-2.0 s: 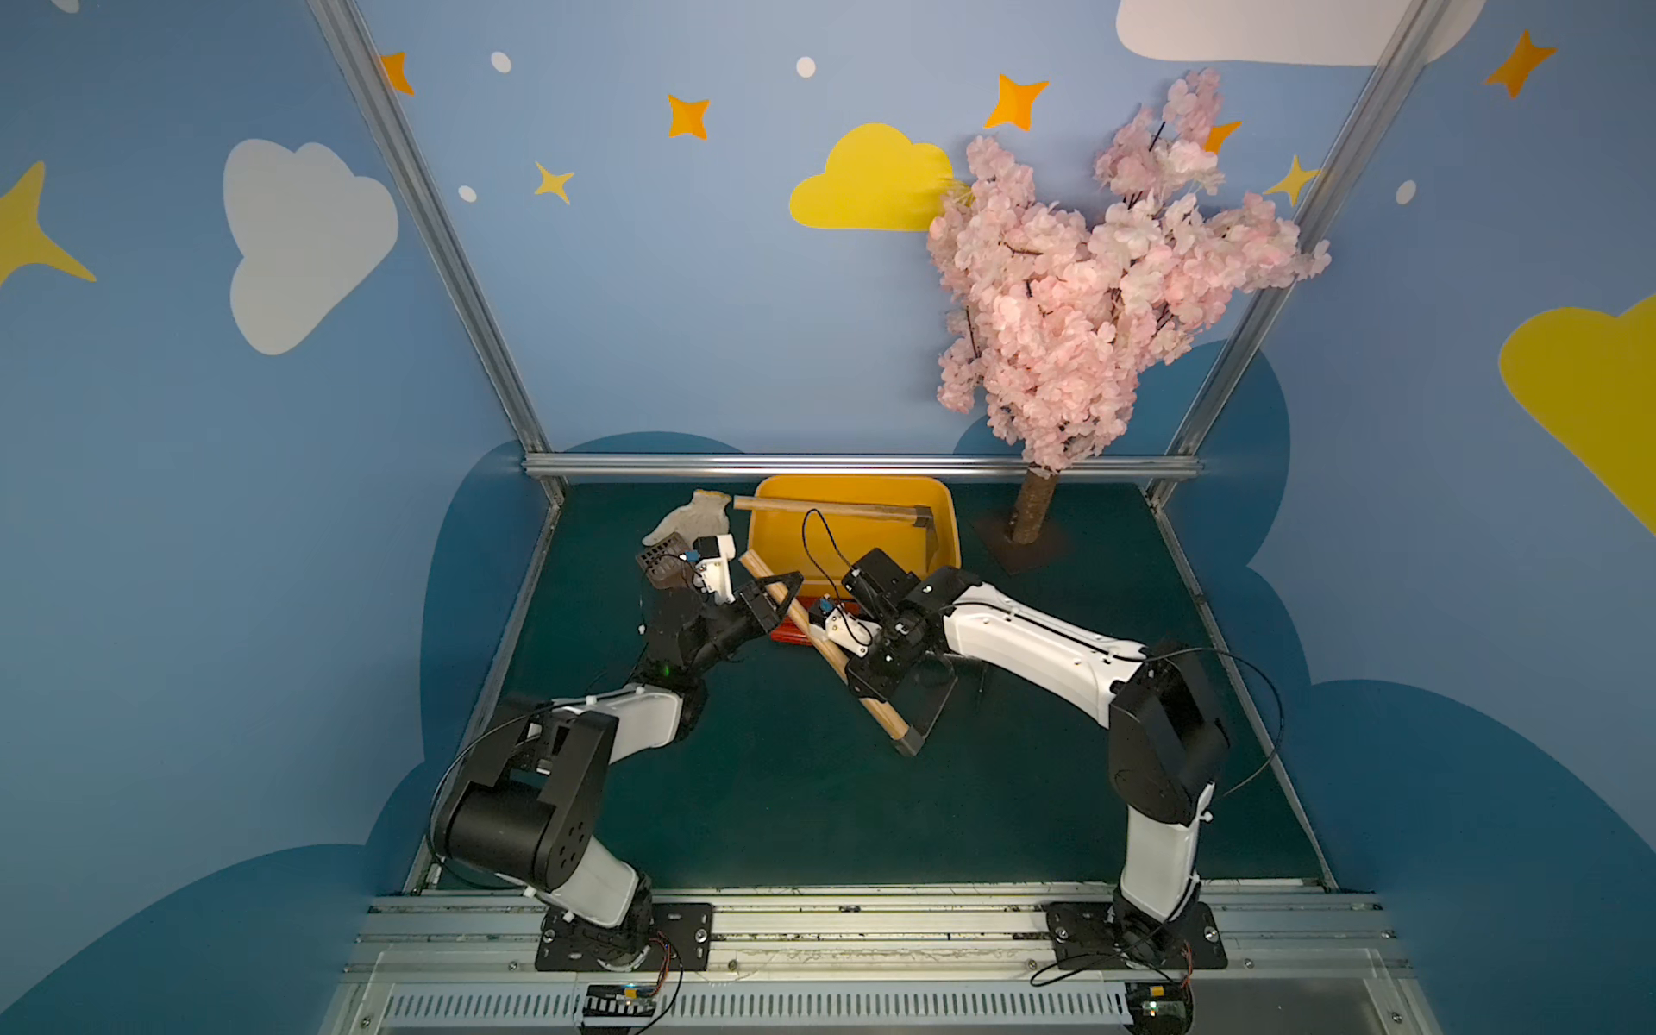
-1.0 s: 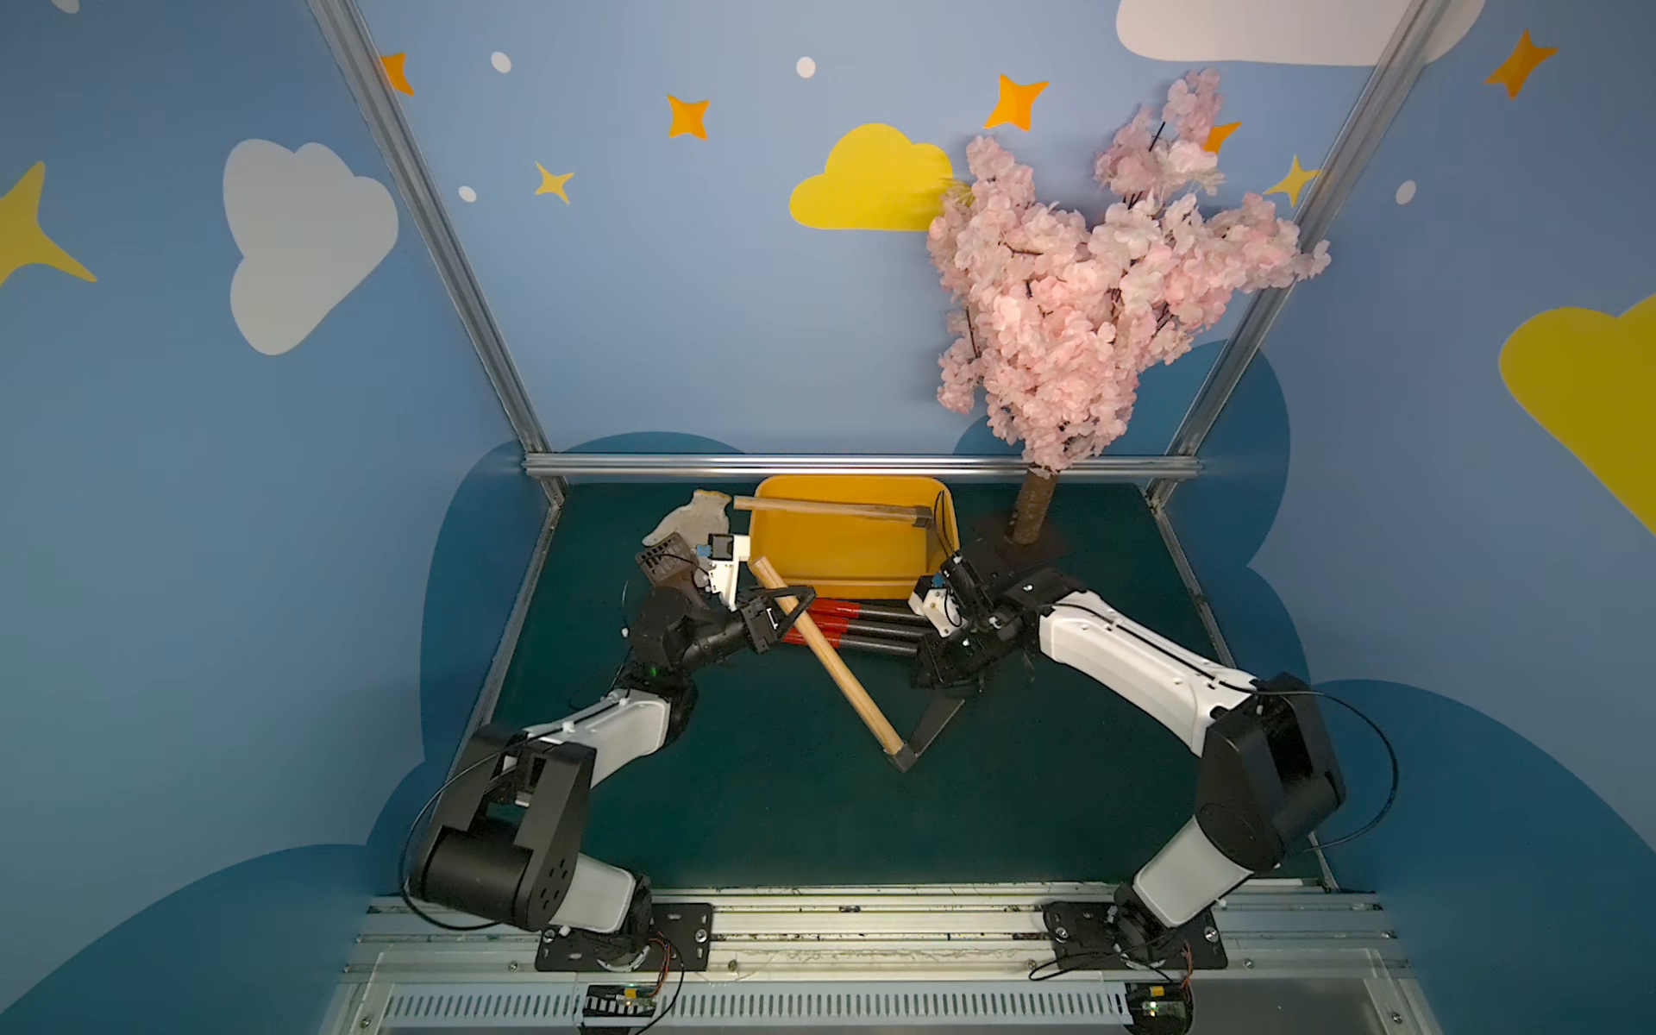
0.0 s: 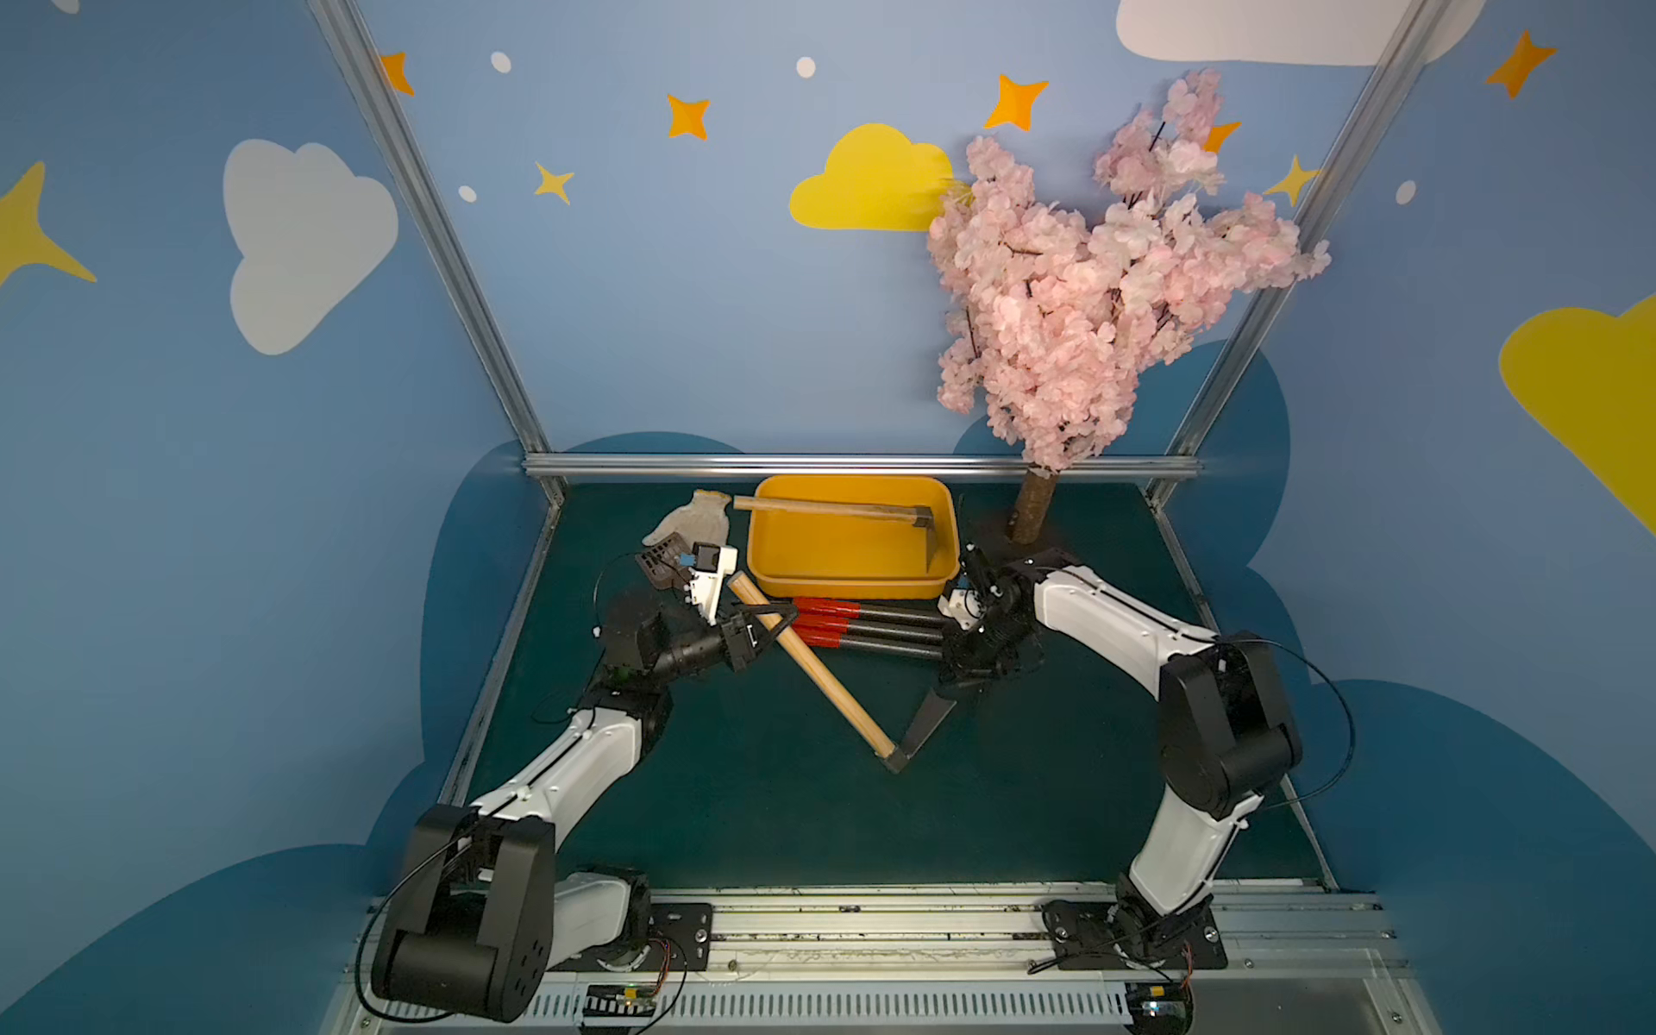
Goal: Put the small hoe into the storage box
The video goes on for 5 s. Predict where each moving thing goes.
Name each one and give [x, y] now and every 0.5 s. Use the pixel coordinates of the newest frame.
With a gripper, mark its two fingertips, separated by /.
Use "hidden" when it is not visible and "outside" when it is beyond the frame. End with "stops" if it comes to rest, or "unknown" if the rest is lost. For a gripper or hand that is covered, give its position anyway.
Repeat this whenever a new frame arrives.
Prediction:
wooden-handled hoe: [841, 675] [841, 675] [840, 677] [837, 676] [841, 672] [853, 669] [859, 657] stops
left gripper: [792, 605]/[781, 626] [792, 605]/[781, 626] [792, 605]/[781, 626] [785, 605]/[773, 631] [761, 603]/[751, 635] [729, 598]/[725, 633] [725, 596]/[728, 633] [781, 604]/[784, 636] [837, 613]/[834, 641] [857, 619]/[852, 644] [877, 626]/[870, 648]
right gripper: [939, 691]/[957, 686] [932, 695]/[949, 692] [929, 696]/[944, 693] [935, 685]/[950, 684] [949, 663]/[965, 663] [965, 642]/[980, 642] [968, 622]/[984, 623] [958, 609]/[973, 612] stops

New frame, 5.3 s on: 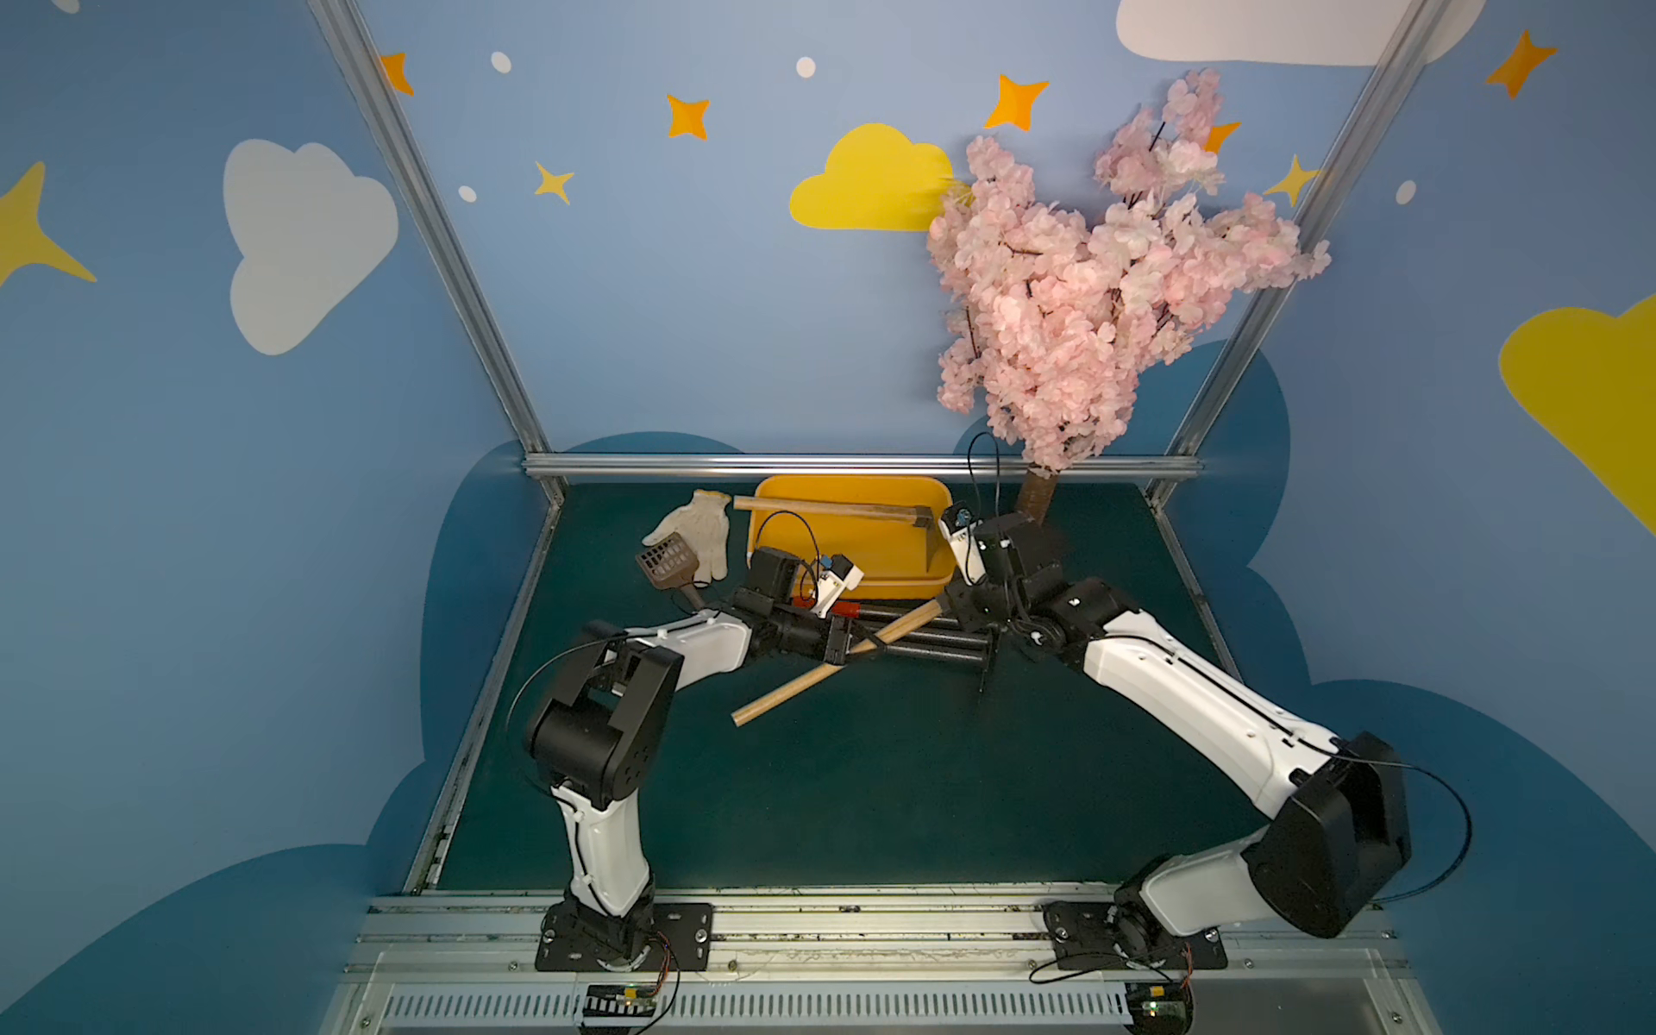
wooden-handled hoe: [854, 655] [851, 652] [849, 649] [851, 661] [847, 662] [840, 658] [838, 624] [835, 540] stops
left gripper: [887, 629]/[880, 649] [877, 630]/[869, 649] [867, 631]/[859, 649] [867, 642]/[854, 664] [858, 648]/[844, 672] [850, 649]/[835, 674] [823, 628]/[811, 658] [751, 591]/[751, 630] [740, 585]/[740, 626] stops
right gripper: [944, 603]/[960, 611] [942, 599]/[957, 607] [939, 595]/[955, 603] [937, 593]/[953, 601] [935, 597]/[951, 605] [929, 600]/[945, 608] [925, 582]/[940, 589] [919, 539]/[934, 544] [918, 531]/[934, 536] [913, 540]/[929, 545] [911, 550]/[927, 556]

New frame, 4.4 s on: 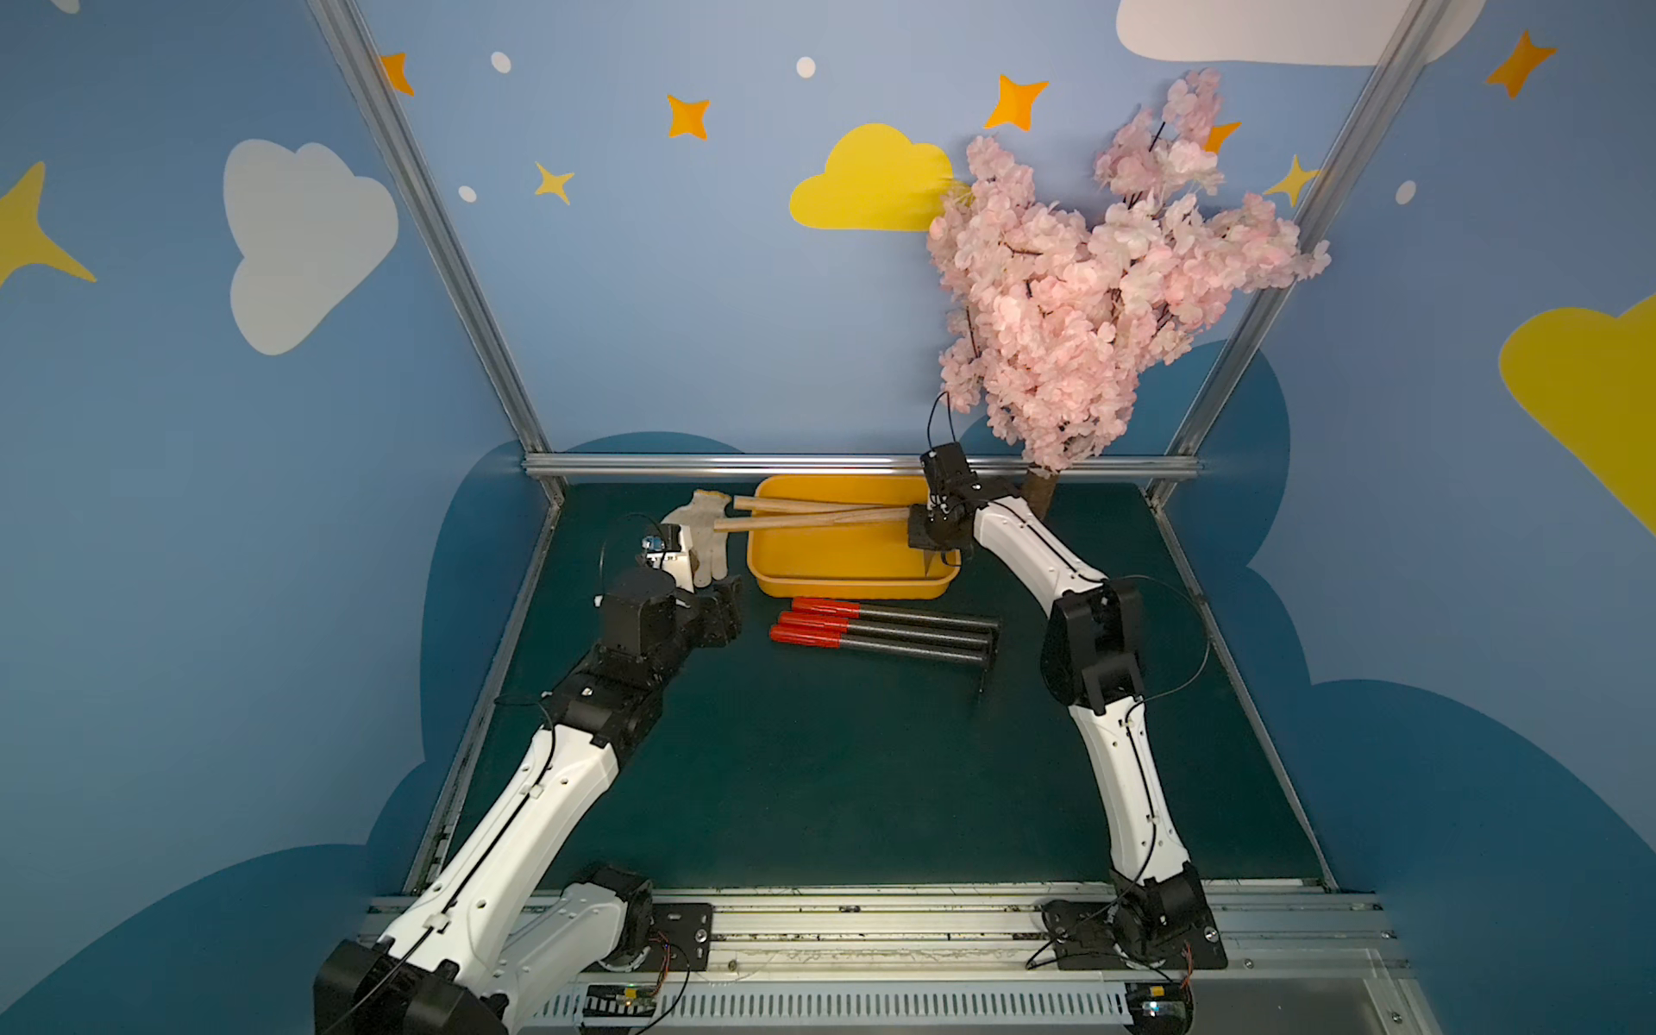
left gripper: [735, 587]/[735, 629] [735, 589]/[735, 630] [735, 590]/[735, 631] [736, 590]/[736, 631] [739, 593]/[739, 635] [746, 604]/[744, 644] [758, 615]/[753, 652] stops
right gripper: [913, 538]/[929, 543] [912, 548]/[927, 553] [913, 546]/[937, 551] [910, 543]/[935, 548] [915, 518]/[941, 526] [912, 542]/[938, 555] [900, 635]/[926, 652] [902, 651]/[928, 667] [897, 649]/[922, 666] [895, 647]/[916, 663] [892, 653]/[907, 667]

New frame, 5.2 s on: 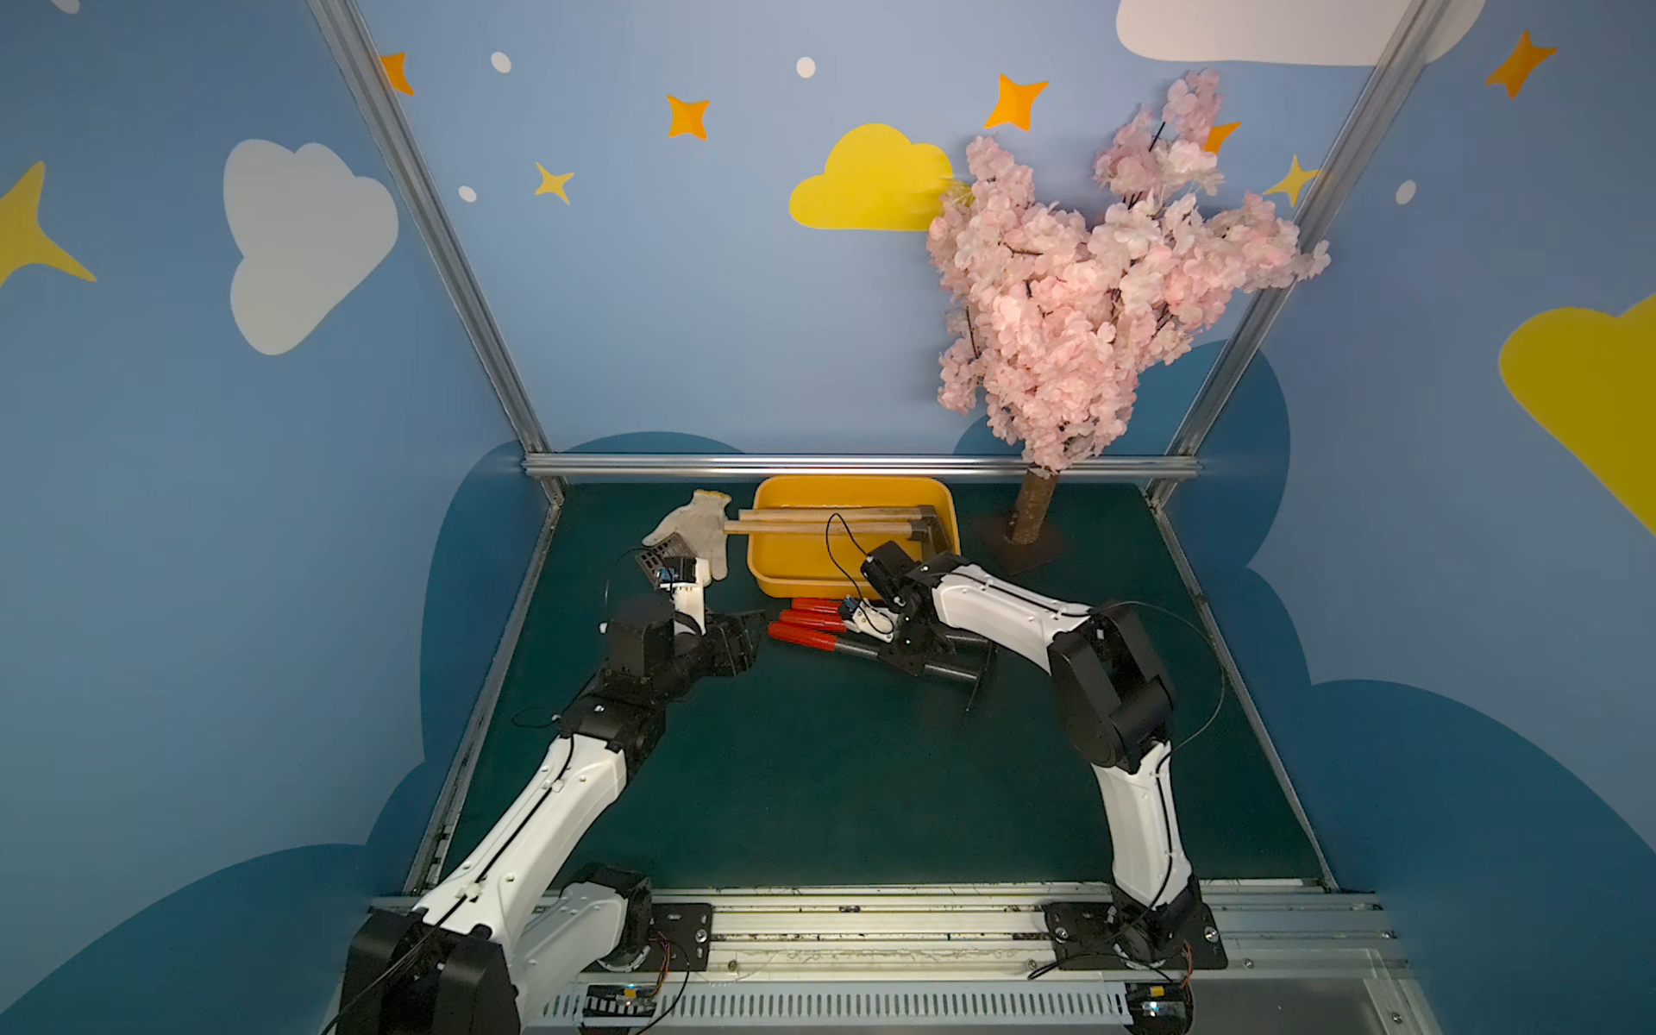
black hoe with red grip: [880, 660] [877, 662] [877, 664] [877, 666] [876, 667] [869, 662] [862, 657] [856, 652] [849, 657] stops
left gripper: [758, 616]/[753, 652] [758, 616]/[753, 652] [766, 618]/[762, 654] [775, 620]/[771, 656] [782, 619]/[779, 654] [785, 608]/[781, 638] [788, 597]/[783, 622] [786, 596]/[781, 616] [778, 602]/[773, 621] stops
right gripper: [890, 657]/[903, 670] [887, 662]/[898, 675] [887, 663]/[897, 676] [886, 664]/[896, 677] [884, 665]/[894, 677] [877, 664]/[889, 674] [870, 663]/[884, 671] [871, 654]/[894, 668] [919, 635]/[941, 660] [925, 680]/[943, 697] [919, 709]/[937, 719]

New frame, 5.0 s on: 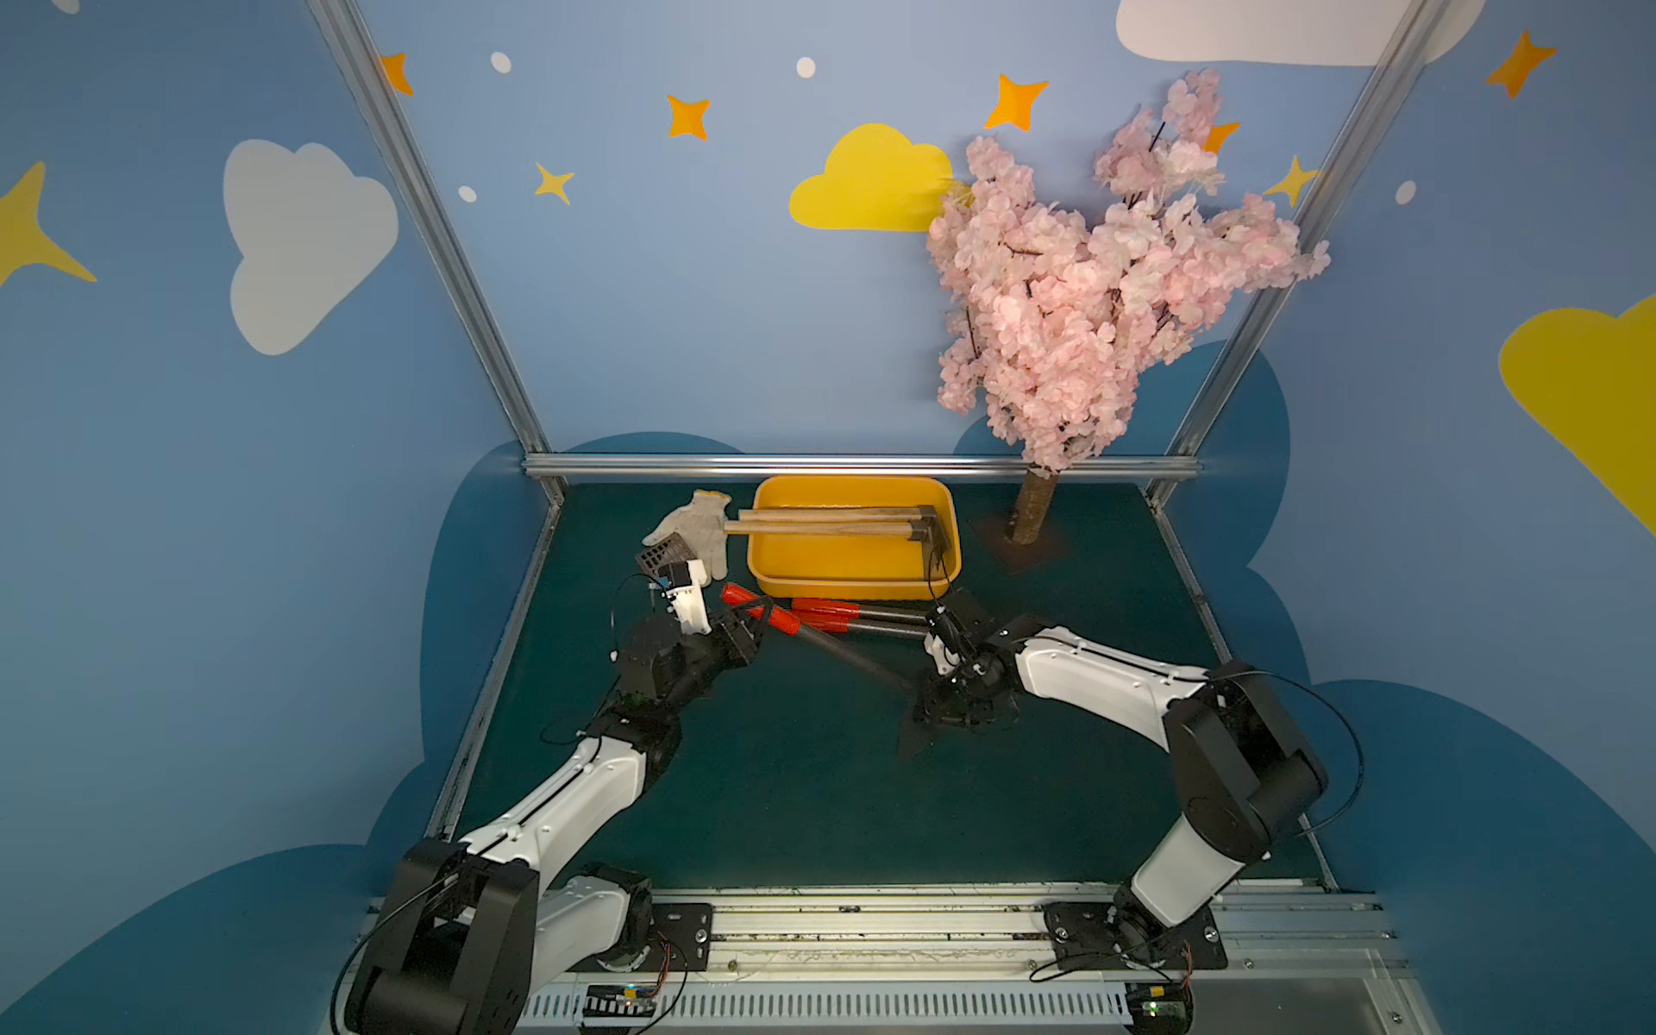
black hoe with red grip: [838, 657] [833, 648] [834, 625] [836, 577] [838, 530] [838, 536] [838, 543] stops
left gripper: [769, 600]/[763, 621] [754, 609]/[751, 638] [753, 618]/[751, 653] [740, 618]/[742, 655] [727, 618]/[732, 657] [732, 621]/[737, 660] [732, 618]/[735, 657] [732, 619]/[736, 657] [735, 619]/[739, 656] [743, 613]/[743, 652] [764, 590]/[762, 622]
right gripper: [919, 709]/[937, 719] [922, 685]/[937, 695] [931, 641]/[946, 651] [927, 589]/[943, 596] [924, 536]/[939, 541] [919, 541]/[934, 546] [916, 546]/[931, 551] [911, 541]/[937, 556] [898, 541]/[920, 558] [867, 541]/[880, 561] [858, 554]/[871, 572]

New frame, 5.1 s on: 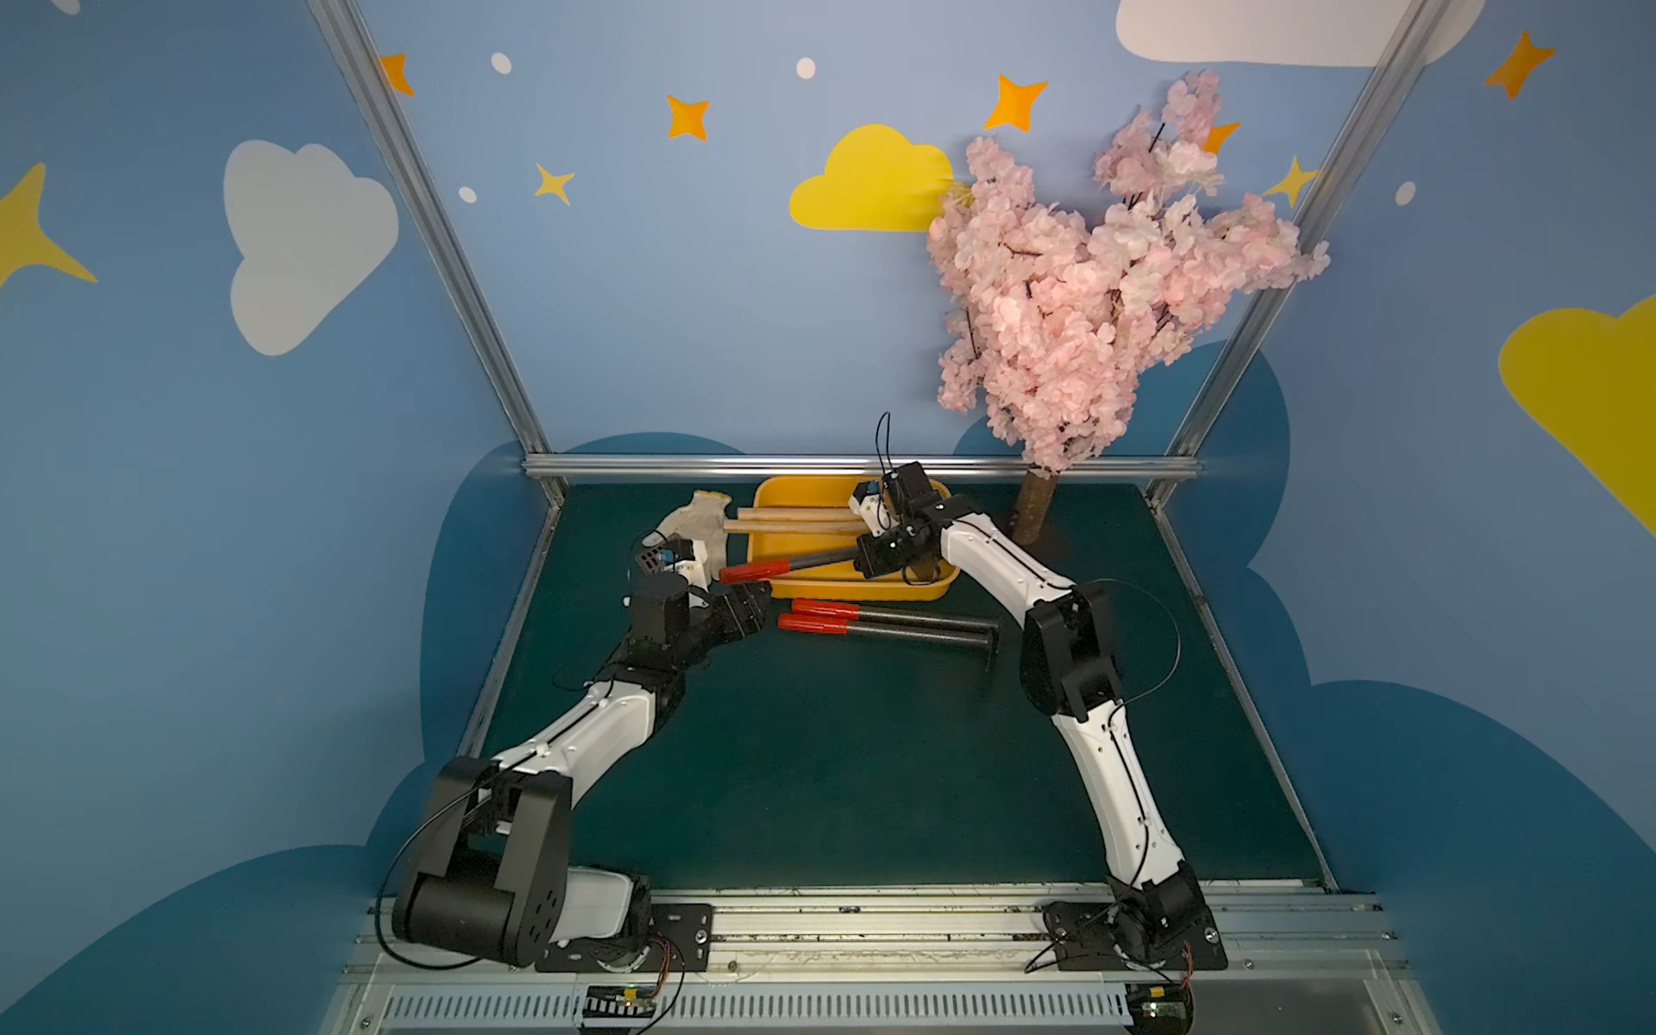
left gripper: [769, 585]/[766, 616] [787, 562]/[784, 587] [806, 553]/[799, 577] [816, 541]/[808, 562] [819, 536]/[811, 559] [813, 534]/[806, 560] [798, 535]/[790, 566] [772, 602]/[770, 638] [750, 624]/[747, 663] stops
right gripper: [856, 556]/[869, 574] [854, 567]/[869, 582] [856, 580]/[872, 593] [856, 586]/[871, 599] [853, 587]/[868, 602] [855, 588]/[872, 604] [863, 593]/[884, 609] [886, 637]/[909, 657] stops

